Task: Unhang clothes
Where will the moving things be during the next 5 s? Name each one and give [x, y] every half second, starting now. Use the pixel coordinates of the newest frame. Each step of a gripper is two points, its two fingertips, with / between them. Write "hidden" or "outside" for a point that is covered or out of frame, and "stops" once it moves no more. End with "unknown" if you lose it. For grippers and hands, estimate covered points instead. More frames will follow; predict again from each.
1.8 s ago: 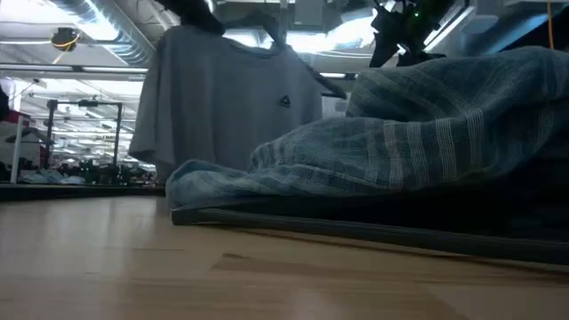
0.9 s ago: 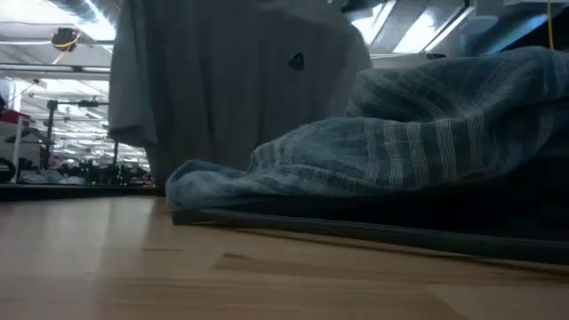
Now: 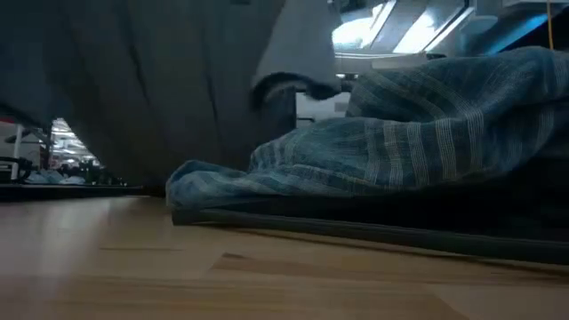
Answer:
gray T-shirt: [164, 60] [167, 76] [176, 108] [200, 105] [223, 102] [238, 100] [241, 97] [242, 94] [276, 93] [313, 93] [330, 94]
left gripper: outside outside [164, 12]/[158, 20] outside outside outside outside outside outside outside [213, 0]/[209, 9]

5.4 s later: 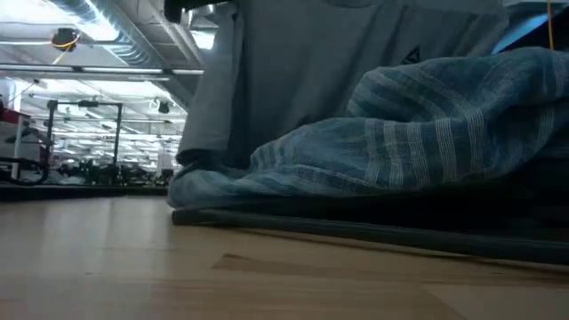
gray T-shirt: [340, 94] [340, 90] [340, 87] [340, 82] [342, 80] [342, 78] [331, 85] [312, 104] [249, 142] [237, 159] [249, 176]
dark clothes hanger: hidden hidden hidden hidden hidden hidden hidden hidden hidden [302, 2] [311, 21]
left gripper: [237, 0]/[234, 11] [228, 24]/[227, 26] [218, 48]/[220, 41] [212, 68]/[216, 60] [217, 76]/[219, 71] [218, 75]/[220, 70] [219, 76]/[220, 71] [220, 75]/[222, 70] [219, 74]/[221, 69] [190, 112]/[200, 108] [148, 107]/[171, 99]

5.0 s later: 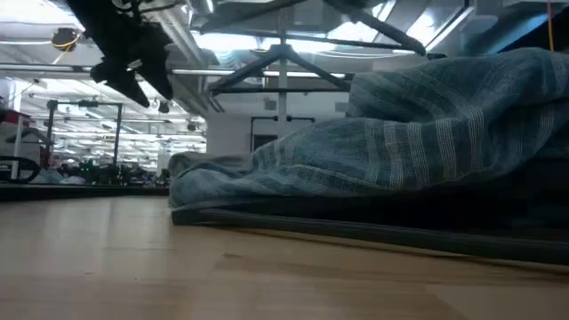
dark clothes hanger: [311, 21] [329, 12] [335, 4] [335, 2] [335, 1] [335, 2] [334, 5] [330, 13] [313, 22] [288, 30] [281, 34]
left gripper: [148, 107]/[171, 99] [191, 53]/[199, 31] [229, 28]/[227, 0] [254, 20]/[247, 0] [260, 20]/[256, 0] [261, 9]/[258, 1] [262, 8]/[260, 2] [259, 13]/[257, 6] [249, 16]/[248, 10] [238, 18]/[236, 12] [230, 22]/[228, 16]

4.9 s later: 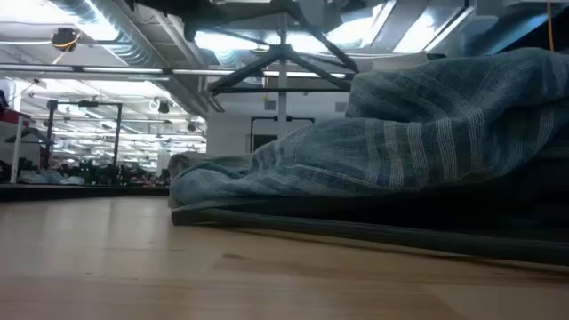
dark clothes hanger: [283, 34] [276, 34] [277, 47] [276, 61] [274, 70] [276, 71] stops
left gripper: [231, 20]/[229, 14] [226, 30]/[225, 24] [228, 41]/[227, 35] [230, 51]/[229, 46] [228, 60]/[224, 47] [222, 68]/[209, 33] [213, 47]/[212, 24] outside outside [300, 19]/[316, 25] [318, 49]/[328, 49]
right gripper: outside outside outside outside outside outside outside outside outside [493, 71]/[538, 67] [489, 90]/[538, 84]

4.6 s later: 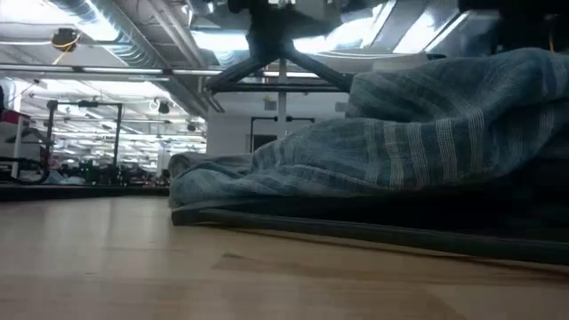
blue striped shirt: [409, 140] [409, 140] [409, 153] [381, 135] [338, 118] [339, 133] [338, 151] stops
dark clothes hanger: [409, 220] [409, 220] [410, 222] [375, 196] [343, 200] [329, 220] [329, 220] [329, 220] [326, 221] [320, 224] [317, 227]
left gripper: [300, 19]/[316, 25] [323, 56]/[331, 55] [327, 64]/[334, 60] [325, 53]/[332, 49] [307, 41]/[315, 33] [308, 45]/[323, 19] [302, 36]/[313, 5] [252, 18]/[249, 0] [212, 134]/[217, 54] [220, 206]/[215, 118] [228, 210]/[234, 139]
right gripper: [493, 71]/[538, 67] [488, 95]/[538, 89] [478, 111]/[499, 108] [413, 62]/[426, 60] [347, 11]/[358, 9] [347, 39]/[358, 35] [370, 81]/[380, 69] [387, 28]/[405, 13] outside outside outside

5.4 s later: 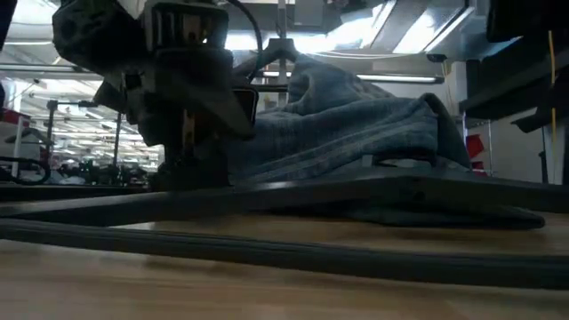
dark clothes hanger: [317, 227] [317, 224] [307, 225] [301, 219] [295, 213] [290, 136] [285, 41] [270, 16] [252, 9] [253, 14] [259, 22]
left gripper: [239, 206]/[253, 136] [239, 206]/[253, 136] [251, 165]/[256, 62] [243, 159]/[243, 56] [235, 153]/[230, 50] [251, 116]/[245, 36] [274, 72]/[267, 21] [277, 50]/[270, 17] [274, 34]/[270, 15] [265, 33]/[261, 18] [253, 35]/[250, 22]
right gripper: [567, 191]/[567, 142] [567, 187]/[567, 160] [567, 173]/[567, 156] outside outside outside [538, 27]/[544, 4] outside outside outside outside

